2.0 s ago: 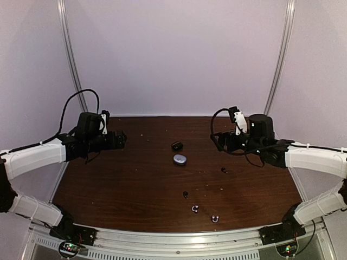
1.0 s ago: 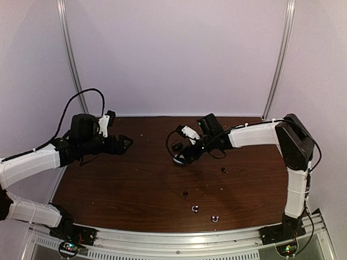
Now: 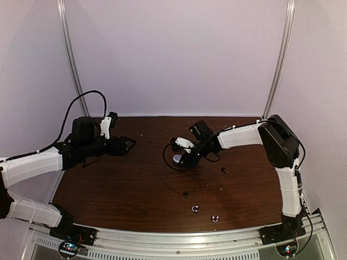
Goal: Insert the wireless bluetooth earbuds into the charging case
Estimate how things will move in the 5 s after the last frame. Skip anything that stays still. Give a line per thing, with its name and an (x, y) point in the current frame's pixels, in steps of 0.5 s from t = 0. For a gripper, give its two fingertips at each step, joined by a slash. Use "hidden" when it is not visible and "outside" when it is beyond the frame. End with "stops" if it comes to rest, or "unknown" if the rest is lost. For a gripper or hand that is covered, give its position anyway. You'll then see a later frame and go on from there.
lavender charging case: (179, 160) (174, 138) hidden hidden hidden hidden (159, 138) stops
left gripper: (136, 142)/(126, 138) (136, 139)/(125, 135) (141, 141)/(131, 136) (150, 148)/(143, 140) (158, 152)/(153, 142) (160, 147)/(154, 138) (160, 144)/(155, 136) (161, 144)/(155, 136) stops
right gripper: (178, 165)/(182, 157) (172, 145)/(178, 134) (167, 140)/(173, 128) (162, 146)/(168, 134) (158, 150)/(164, 137) (158, 147)/(164, 134) (158, 145)/(165, 131) stops

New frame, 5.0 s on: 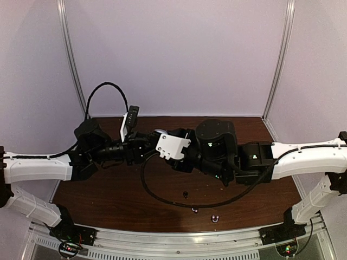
lavender charging case: (160, 139) (161, 140) (161, 141) (160, 142) (159, 144) (158, 145) (161, 147) (156, 153) (151, 159) (148, 163) (148, 167)
left gripper: (162, 145)/(157, 138) (163, 147)/(159, 140) (164, 148)/(159, 141) (163, 149)/(157, 142) (162, 151)/(156, 142) (162, 152)/(156, 144) (163, 157)/(157, 147) (158, 163)/(152, 154) (153, 169)/(147, 160) (150, 173)/(145, 163) (150, 176)/(144, 167)
right gripper: (159, 146)/(167, 132) (160, 148)/(169, 133) (163, 150)/(171, 133) (171, 143)/(184, 118) (165, 149)/(176, 126) (164, 144)/(178, 125) (173, 130)/(184, 116) (191, 140)/(204, 125) (204, 172)/(215, 158) (202, 205)/(209, 195) (195, 202)/(199, 194)

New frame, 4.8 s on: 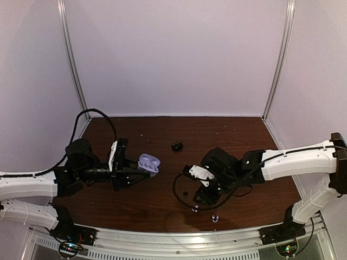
lavender charging case: (149, 165) (148, 170) (147, 176) (149, 179) stops
purple clip earbud 1: (195, 209) (198, 209) (202, 209) (208, 214) (208, 214) (210, 215) (211, 215) (209, 216) (208, 216) (209, 215) hidden
left gripper: (151, 174)/(145, 165) (149, 180)/(144, 170) (148, 185)/(143, 174) (149, 189)/(145, 178) stops
right gripper: (194, 200)/(198, 192) (196, 205)/(200, 197) (199, 210)/(201, 203) (206, 216)/(208, 209) (207, 214)/(206, 207) (209, 214)/(206, 207) (211, 215)/(207, 209) (212, 211)/(207, 205) (210, 212)/(208, 205) (209, 216)/(209, 210) (205, 217)/(205, 212)

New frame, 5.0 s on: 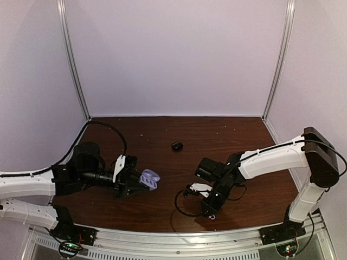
lavender charging case: (150, 180) (149, 178) (149, 175) (151, 171) (152, 170) (152, 170) (151, 171) (149, 172) stops
purple clip earbud 1: hidden hidden hidden (184, 154) (163, 162) (159, 168) (157, 170) (155, 173) (153, 174) stops
purple clip earbud 2: (211, 217) (206, 211) stops
left gripper: (150, 188)/(145, 178) (149, 187)/(144, 177) (150, 183)/(145, 173) (152, 180)/(147, 170) (153, 179)/(147, 170) (152, 180)/(147, 170) (152, 181)/(146, 171) (150, 182)/(145, 172) stops
right gripper: (204, 217)/(204, 212) (203, 203)/(202, 198) (194, 178)/(195, 174) (182, 156)/(183, 152) (163, 165)/(164, 160) (158, 171)/(160, 166) (156, 174)/(158, 169) (154, 176)/(156, 171) (152, 180)/(155, 171) (151, 181)/(155, 167) (155, 177)/(158, 166)

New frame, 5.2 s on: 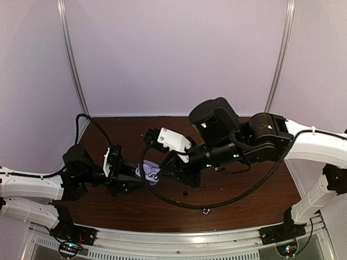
lavender charging case: (148, 172) (148, 173) (148, 173) (148, 171) (144, 169) (144, 168) (144, 168) (143, 167) stops
purple clip earbud 1: (153, 176) (153, 177) (153, 177) (153, 175) (149, 173) (149, 172) (149, 172) (148, 171) stops
purple clip earbud 2: (206, 211) (206, 211) (206, 211) (206, 211) (206, 211) (206, 211) hidden hidden (201, 186) (195, 184) (188, 181)
left gripper: (150, 182)/(144, 171) (150, 183)/(144, 171) (150, 183)/(144, 172) (150, 181)/(143, 170) (146, 179)/(140, 167) (146, 178)/(140, 167) (146, 178)/(140, 167) (146, 177)/(139, 166) stops
right gripper: (157, 174)/(160, 166) (156, 176)/(158, 170) (156, 177)/(158, 171) (168, 181)/(173, 169) (202, 211)/(206, 204) (205, 215)/(206, 208) (202, 209)/(202, 205) (199, 192)/(198, 188) (201, 189)/(204, 184) (195, 186)/(197, 181) (185, 181)/(186, 177)

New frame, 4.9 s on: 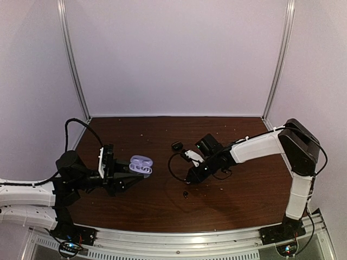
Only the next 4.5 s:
purple clip earbud 2: (188, 181) (185, 183) (185, 183) hidden (197, 189) (197, 189) (197, 189) (196, 190) hidden hidden
right gripper: (187, 183)/(187, 178) (176, 176)/(178, 172) (171, 180)/(173, 175) (181, 188)/(181, 183) (187, 182)/(188, 177) (202, 187)/(204, 182) (198, 188)/(200, 184) (194, 191)/(195, 186) stops

